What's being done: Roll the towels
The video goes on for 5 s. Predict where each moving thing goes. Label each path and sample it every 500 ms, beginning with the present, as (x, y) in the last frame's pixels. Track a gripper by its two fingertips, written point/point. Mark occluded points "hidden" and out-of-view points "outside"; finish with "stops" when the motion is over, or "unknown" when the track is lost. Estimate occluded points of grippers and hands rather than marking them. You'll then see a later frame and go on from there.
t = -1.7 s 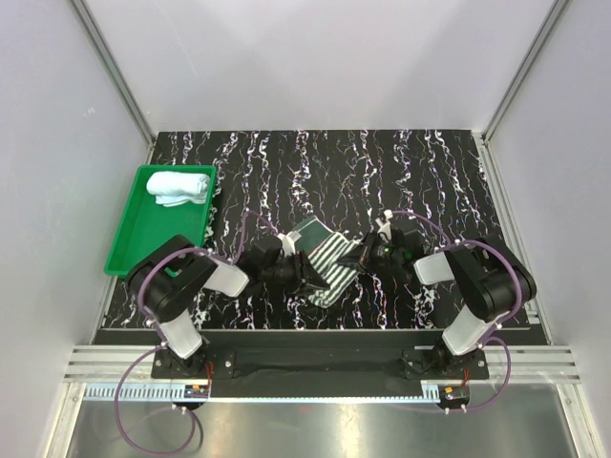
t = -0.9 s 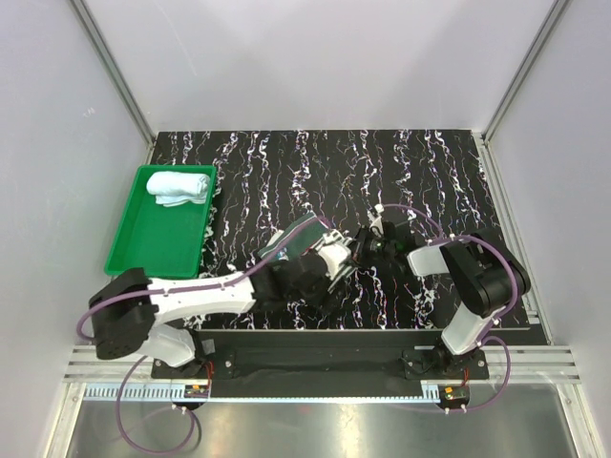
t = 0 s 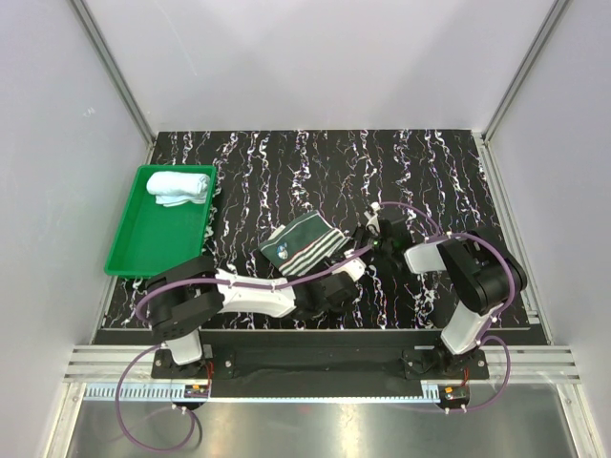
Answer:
green and white striped towel: (310, 251) (318, 253) (330, 257) (332, 261) (329, 262) (327, 261) (323, 260) (321, 258) (320, 257) (321, 256) (332, 258)
robot's left gripper: (314, 276)/(327, 289) (322, 282)/(324, 284) (340, 285)/(342, 286) (339, 284)/(341, 284) (330, 283)/(331, 282) (322, 283)/(329, 278) (308, 255)/(330, 262) (316, 274)/(333, 295) (310, 272)/(329, 295) (312, 277)/(322, 290) (317, 278)/(328, 289)
robot's right gripper: (332, 258)/(332, 258) (336, 241)/(348, 248) (385, 214)/(402, 224) (361, 250)/(371, 259) (338, 248)/(342, 253) (332, 249)/(334, 252) (328, 249)/(331, 252) (325, 249)/(328, 252) (325, 249)/(328, 252) (322, 247)/(327, 250) (365, 202)/(376, 210)

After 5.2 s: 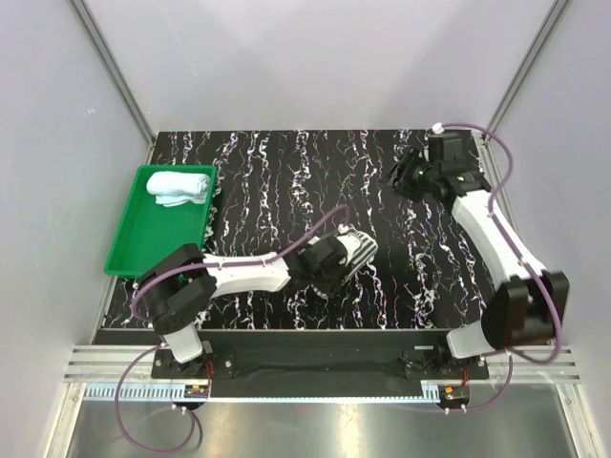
green and white striped towel: (340, 260) (342, 262) (344, 268) (342, 267) (342, 262) (345, 261) (346, 260) (349, 259) (352, 253) stops
robot's left gripper: (328, 279)/(339, 289) (338, 283)/(346, 285) (342, 287)/(348, 286) (334, 283)/(346, 283) (312, 252)/(337, 269) (313, 265)/(335, 292) (316, 265)/(332, 283) (323, 266)/(327, 270) (328, 264)/(333, 267) (335, 265)/(339, 265) (338, 270)/(342, 269)
robot's right gripper: (381, 183)/(393, 190) (371, 222)/(380, 229) (349, 248)/(355, 255) (340, 248)/(347, 254) (333, 244)/(341, 250) (328, 242)/(337, 248) (327, 242)/(336, 248) (326, 236)/(343, 245) (369, 217)/(391, 232) (366, 253)/(384, 270) (357, 247)/(373, 263)

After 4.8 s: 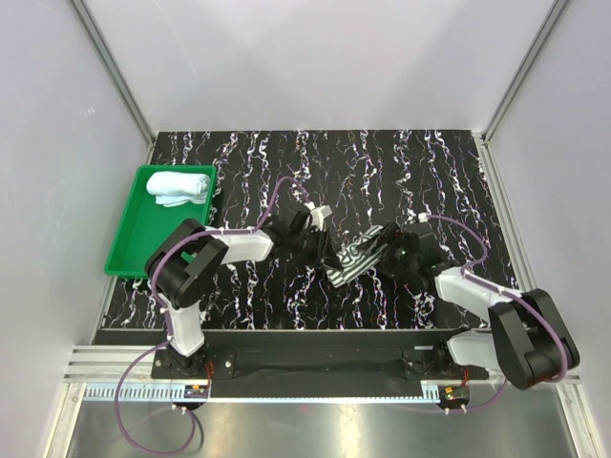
green and white striped towel: (357, 255) (354, 254) (348, 253) (352, 244) (350, 243) (347, 242) (343, 239) (320, 216) (218, 189) (159, 227) (158, 247)
robot's left gripper: (338, 270)/(342, 269) (338, 270)/(342, 270) (328, 277)/(343, 277) (318, 251)/(335, 257) (327, 239)/(341, 245) (335, 243)/(342, 247) (338, 243)/(339, 243) (318, 228)/(319, 229) (222, 187)/(224, 184) (137, 232)/(140, 226) (152, 255)/(153, 250)
robot's right gripper: (359, 247)/(375, 264) (356, 247)/(365, 255) (351, 247)/(353, 249) (353, 239)/(355, 240) (348, 239)/(349, 240) (345, 237)/(345, 238) (345, 233)/(345, 235) (352, 226)/(356, 226) (349, 231)/(359, 236) (351, 236)/(362, 242) (348, 242)/(361, 250)

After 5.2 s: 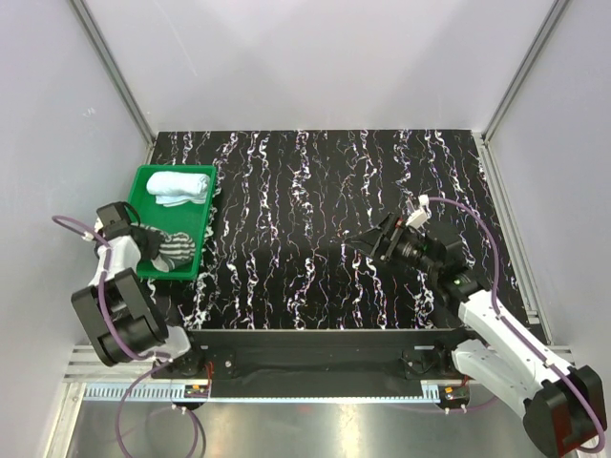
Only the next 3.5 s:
green and white striped towel: (165, 247) (173, 215) (173, 202) stops
robot's left gripper: (160, 247)/(162, 242) (172, 218)/(173, 213) (178, 203)/(178, 199) (177, 213)/(179, 190) (166, 207)/(171, 181) (147, 236)/(164, 212) (173, 239)/(202, 226) (177, 230)/(208, 222)
robot's right gripper: (346, 241)/(359, 249) (343, 241)/(357, 250) (343, 246)/(357, 254) (344, 247)/(358, 254) (350, 256)/(366, 261) (354, 255)/(373, 256) stops

